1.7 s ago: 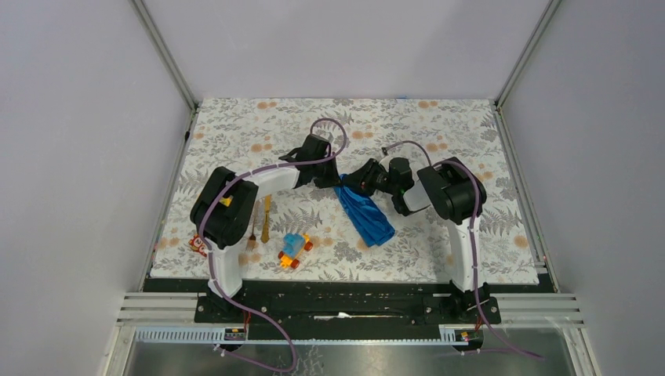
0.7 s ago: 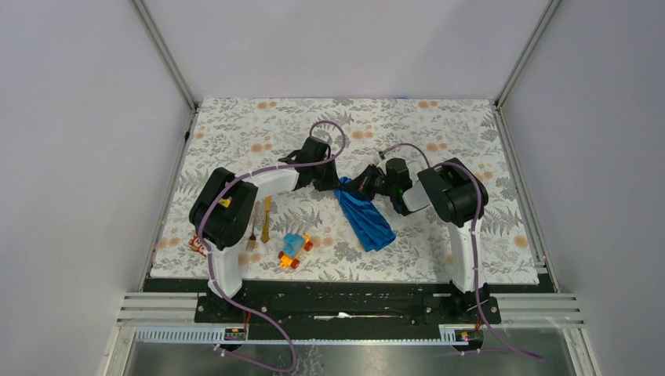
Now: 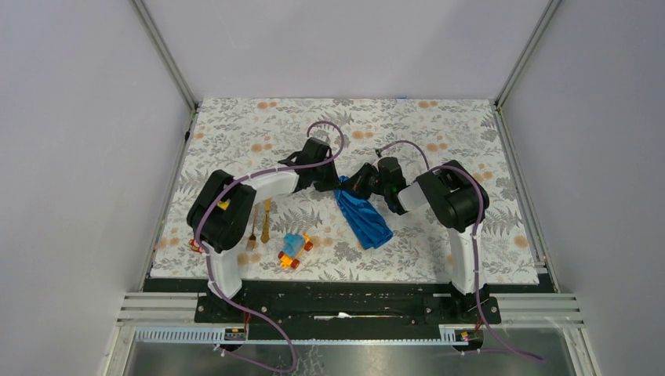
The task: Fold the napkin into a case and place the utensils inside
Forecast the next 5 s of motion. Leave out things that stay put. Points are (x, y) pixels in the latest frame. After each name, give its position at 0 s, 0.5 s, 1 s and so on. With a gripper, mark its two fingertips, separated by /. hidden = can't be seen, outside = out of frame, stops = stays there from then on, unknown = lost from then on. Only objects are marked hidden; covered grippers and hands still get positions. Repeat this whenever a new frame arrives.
robot's left gripper: (342, 187)/(343, 187) (332, 187)/(342, 184) (335, 185)/(335, 185) (331, 188)/(338, 187) (330, 192)/(334, 191) (332, 193)/(335, 192) (322, 191)/(325, 190) (328, 187)/(331, 186) (321, 187)/(327, 185) (328, 181)/(332, 179) (329, 179)/(333, 178)

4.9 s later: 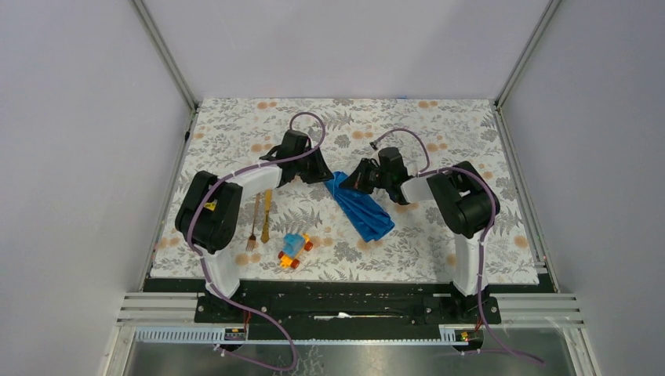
robot's left gripper: (329, 178)/(333, 177) (333, 185)/(336, 183) (334, 186)/(337, 186) (335, 186)/(337, 185) (335, 186)/(338, 185) (330, 185)/(336, 182) (340, 213)/(346, 210) (345, 211)/(347, 210) (348, 210)/(348, 210) (335, 212)/(336, 211) (347, 192)/(347, 192)
robot's right gripper: (340, 185)/(340, 185) (332, 188)/(332, 188) (337, 188)/(346, 189) (345, 206)/(365, 192) (353, 212)/(367, 199) (351, 203)/(367, 191) (353, 210)/(368, 198) (359, 210)/(364, 205) (354, 208)/(354, 208) (354, 213)/(356, 212) (350, 213)/(355, 210)

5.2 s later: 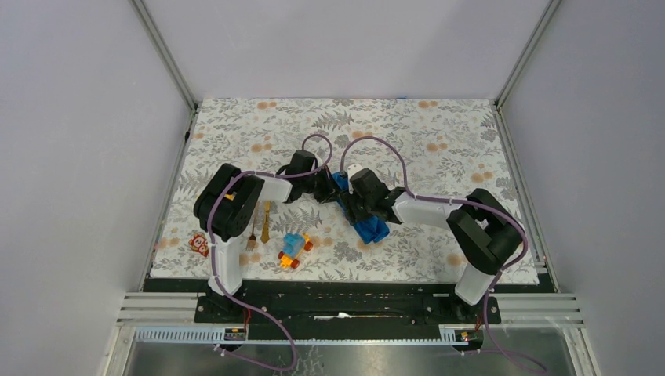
blue napkin: (361, 210) (360, 211) (355, 212) (346, 215) (343, 217) (361, 212) (363, 214) (363, 213) (363, 213) (367, 211) (369, 211)
robot's left gripper: (348, 197)/(348, 197) (347, 197)/(347, 197) (344, 197)/(345, 197) (311, 145)/(317, 142) (308, 171)/(314, 168) (337, 186)/(342, 183) (355, 181)/(358, 179) (357, 180)/(361, 178) (348, 189)/(353, 186) (364, 184)/(371, 182) (348, 182)/(351, 181)
robot's right gripper: (347, 217)/(360, 209) (341, 219)/(358, 205) (350, 208)/(352, 207) (334, 209)/(334, 209) (343, 214)/(343, 214) (369, 204)/(372, 209) (364, 208)/(371, 208) (376, 230)/(382, 231) (371, 240)/(378, 240) (369, 239)/(378, 240) (373, 235)/(381, 235)

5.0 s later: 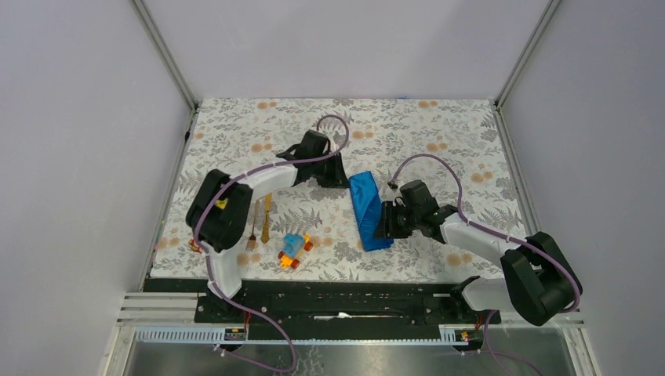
blue napkin: (369, 211) (391, 217) (414, 237) stops
copper fork: (253, 222) hidden (253, 222) (253, 222) (253, 222) (253, 222) (253, 222) (253, 222) (296, 218) (340, 214) (371, 245)
robot's left gripper: (347, 187)/(350, 186) (383, 200)/(385, 200) (415, 218)/(418, 218) (329, 156)/(344, 156) (258, 216)/(274, 212) (247, 219)/(258, 216) (251, 224)/(259, 222) (252, 228)/(258, 226) (245, 215)/(245, 215) (340, 184)/(340, 184) (372, 251)/(372, 251)
robot's right gripper: (374, 235)/(381, 235) (375, 244)/(381, 244) (380, 239)/(390, 240) (367, 222)/(384, 218) (364, 229)/(379, 223) (363, 230)/(378, 224) (363, 230)/(378, 224) (363, 230)/(378, 224) (367, 226)/(384, 220) (436, 172)/(469, 179) (498, 183)/(529, 194)

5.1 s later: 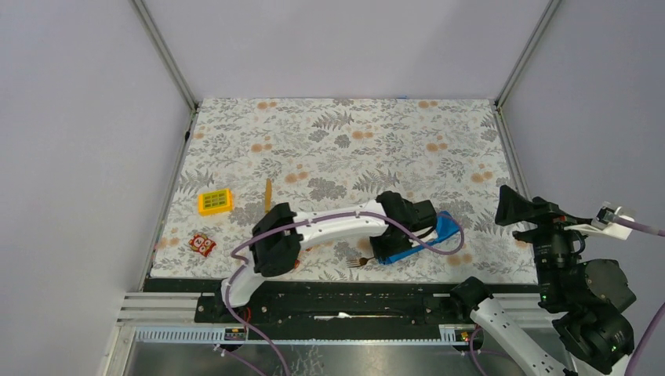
copper fork: (378, 257) (374, 258) (377, 254) (381, 251) (382, 249) (383, 249) (384, 249) (384, 248) (392, 245) (400, 242) (407, 239)
robot's left gripper: (377, 256)/(377, 256) (373, 259)/(373, 259) (371, 248)/(375, 254) (349, 231)/(364, 239) (335, 257)/(343, 254) (345, 258)/(352, 254) (351, 256)/(355, 254) (351, 259)/(354, 258) (359, 253)/(359, 253) (373, 246)/(373, 246) (378, 244)/(378, 244)
robot's right gripper: (503, 183)/(534, 193) (484, 187)/(516, 195) (471, 187)/(504, 194) (457, 187)/(489, 193) (447, 187)/(479, 191) stops

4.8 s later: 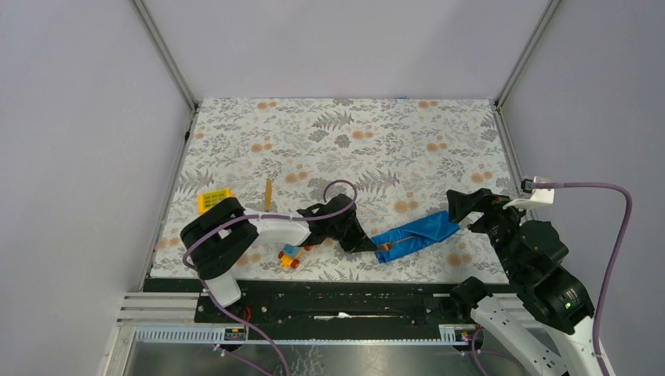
gold knife: (267, 211) (267, 211) (267, 211) (267, 211) (267, 211) (266, 212) (266, 212) (281, 190) (313, 178) (327, 172) (327, 172)
robot's left gripper: (375, 247)/(375, 247) (381, 240)/(381, 240) (378, 242)/(383, 237) (339, 204)/(357, 200) (249, 218)/(270, 210) (263, 217)/(273, 214) (268, 217)/(268, 217) (282, 194)/(282, 194) (299, 179)/(299, 179) (297, 178)/(302, 173) (273, 175)/(289, 165)
robot's right gripper: (449, 189)/(480, 193) (449, 189)/(480, 193) (449, 189)/(480, 193) (439, 190)/(470, 193) (417, 189)/(447, 186) (411, 188)/(440, 185) (399, 187)/(427, 182) (359, 198)/(383, 195) (319, 199)/(336, 196) (320, 180)/(340, 176) (325, 184)/(338, 176)

